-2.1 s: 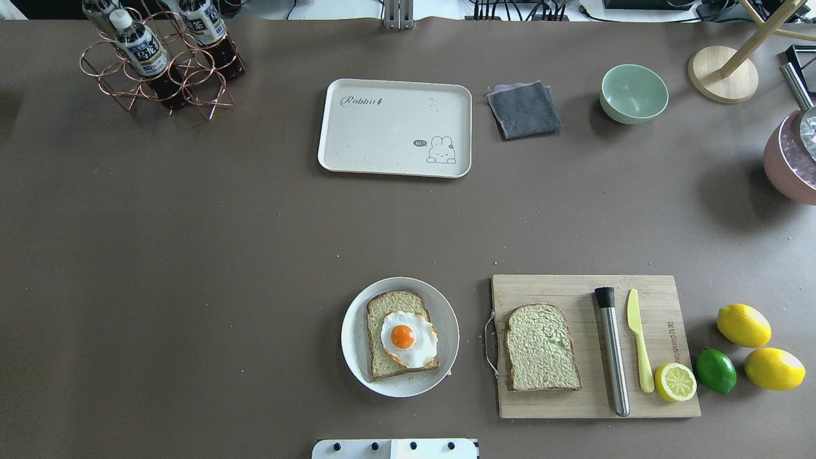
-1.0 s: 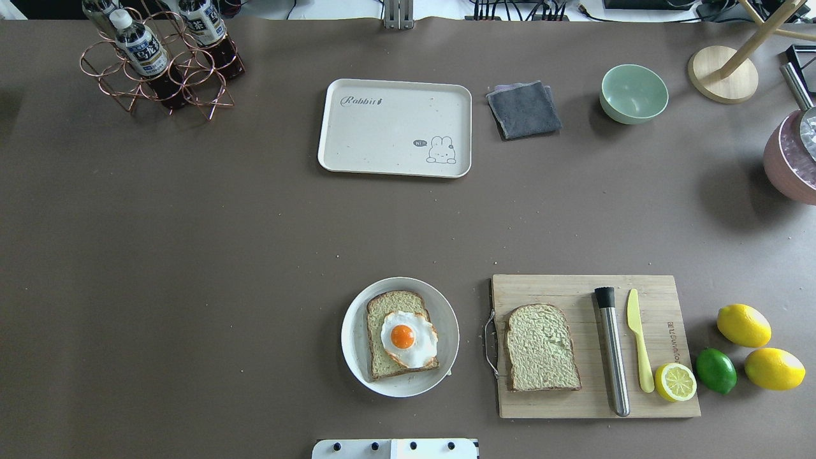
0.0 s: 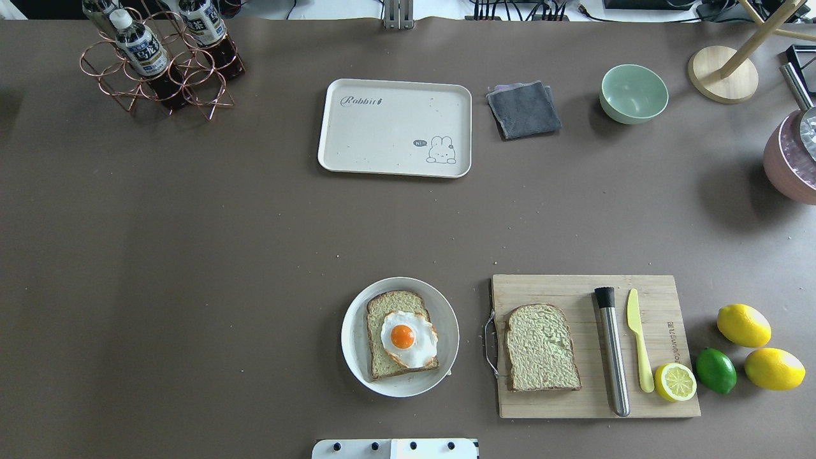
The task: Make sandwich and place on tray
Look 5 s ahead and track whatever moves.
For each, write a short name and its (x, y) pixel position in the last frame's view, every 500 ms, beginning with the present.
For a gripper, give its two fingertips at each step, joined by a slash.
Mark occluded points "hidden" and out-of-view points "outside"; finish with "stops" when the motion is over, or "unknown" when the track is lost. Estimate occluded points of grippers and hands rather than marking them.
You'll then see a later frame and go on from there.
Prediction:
robot's left gripper: outside outside outside (74, 154)/(114, 156) (196, 192)/(237, 191) (242, 212)/(283, 211) stops
robot's right gripper: outside outside (792, 178)/outside (672, 204)/(717, 206) (572, 276)/(619, 283) (550, 323)/(595, 326) (548, 355)/(587, 357) (556, 367)/(591, 368) (556, 369)/(582, 370) (556, 372)/(579, 372) (564, 372)/(566, 372)

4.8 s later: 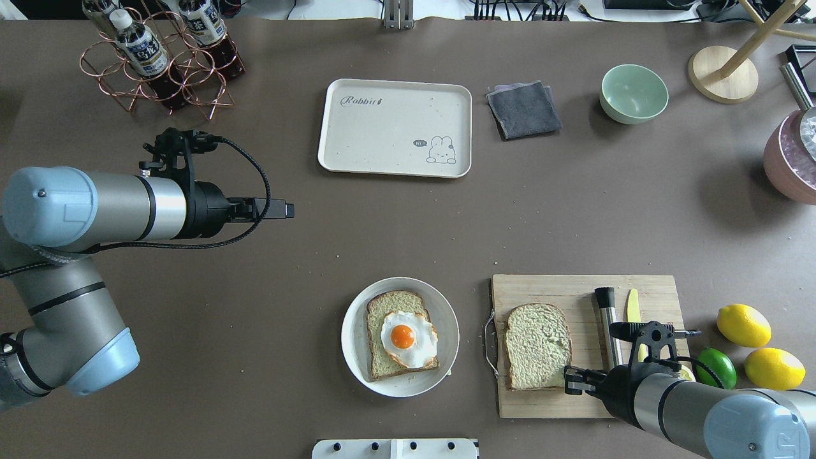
plain bread slice: (539, 347) (533, 344) (537, 317) (478, 315) (413, 315) (393, 327) (396, 334) (399, 336) stops
robot's left gripper: (245, 210)/(287, 209) (245, 210)/(287, 209) (246, 211)/(287, 210) (247, 211)/(289, 209) (250, 212)/(291, 209) (253, 214)/(295, 209) (255, 215)/(296, 210) (258, 215)/(299, 210) (258, 215)/(300, 210) (259, 216)/(301, 211) (265, 223)/(307, 218)
robot's right gripper: (564, 371)/(568, 371) (561, 367)/(563, 367) (573, 323)/(574, 323) (531, 306)/(533, 306) (440, 326)/(441, 326) (415, 341)/(417, 340) (421, 346)/(422, 346) (430, 348)/(432, 347) (423, 366)/(425, 365) (418, 362)/(432, 359) (422, 326)/(468, 320)

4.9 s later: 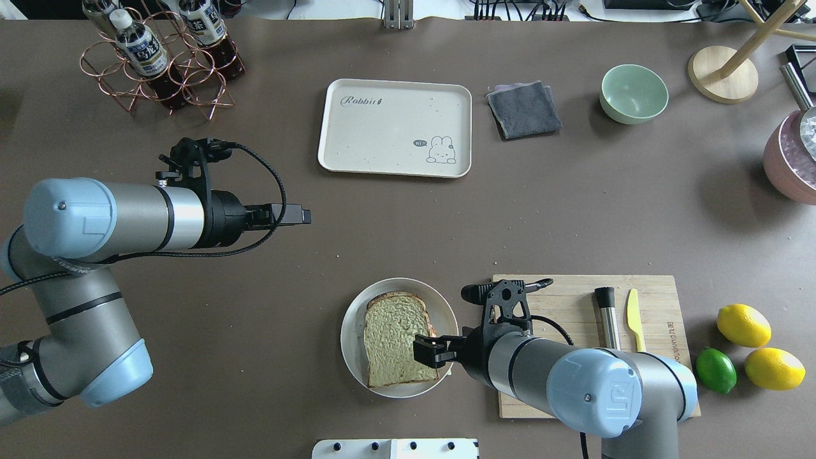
plain bread slice: (399, 340) (399, 340) (399, 340) (399, 340) (399, 340) (400, 340) (402, 340) (407, 337) (410, 293) (414, 229) (414, 166)
round white plate: (400, 337) (400, 337) (400, 337) (400, 337) (400, 337) (401, 337) (403, 338) (407, 335) (411, 291) (415, 228) (413, 164)
bread slice with egg topping: (402, 335) (402, 335) (402, 335) (402, 335) (402, 335) (402, 335) (404, 335) (409, 333) (411, 290) (416, 227) hidden
fried egg: (409, 339) (409, 339) (409, 339) (409, 339) (409, 339) (410, 339) (412, 339) (417, 337) (420, 293) (424, 229) hidden
robot's left gripper: (263, 220)/(304, 216) (267, 237)/(309, 233) (272, 271)/(315, 266) (297, 314)/(338, 308) (327, 334)/(344, 333) (337, 338)/(352, 337) (343, 338)/(348, 338) (351, 333)/(352, 333) (353, 295)/(355, 295) (353, 231)/(355, 231) (357, 164)/(358, 164)
robot's right gripper: (417, 337)/(460, 330) (479, 259)/(528, 258) (588, 183)/(638, 173) (673, 163)/(724, 150) (723, 169)/(771, 156) (732, 170)/(780, 158) (733, 171)/(781, 159) (736, 174)/(784, 163) (746, 188)/(795, 178) (772, 192)/outside (791, 195)/outside

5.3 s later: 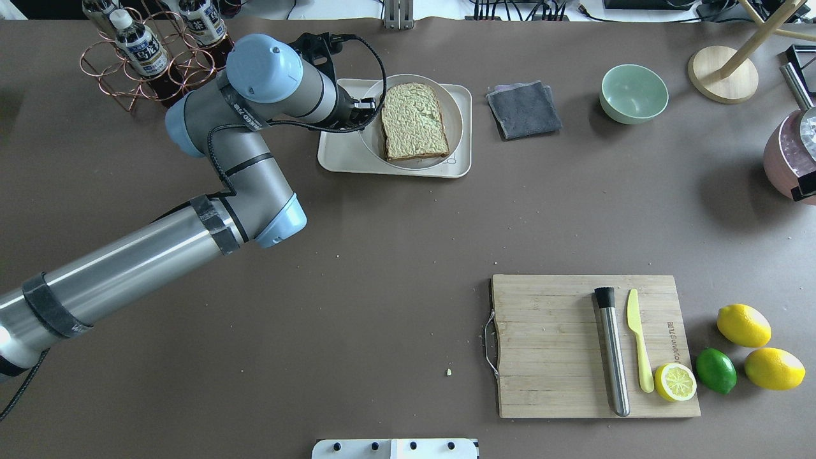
robot's left gripper: (356, 125)/(357, 124) (349, 110)/(351, 110) (353, 114)/(354, 114) (352, 115)/(357, 114) (343, 109)/(362, 107) (293, 123)/(338, 119) (217, 145)/(268, 146) (48, 145)/(97, 159) outside outside outside
robot's right gripper: (795, 195)/outside (798, 197)/outside (799, 200)/outside (801, 202)/outside (801, 203)/outside (808, 201)/outside outside outside stops

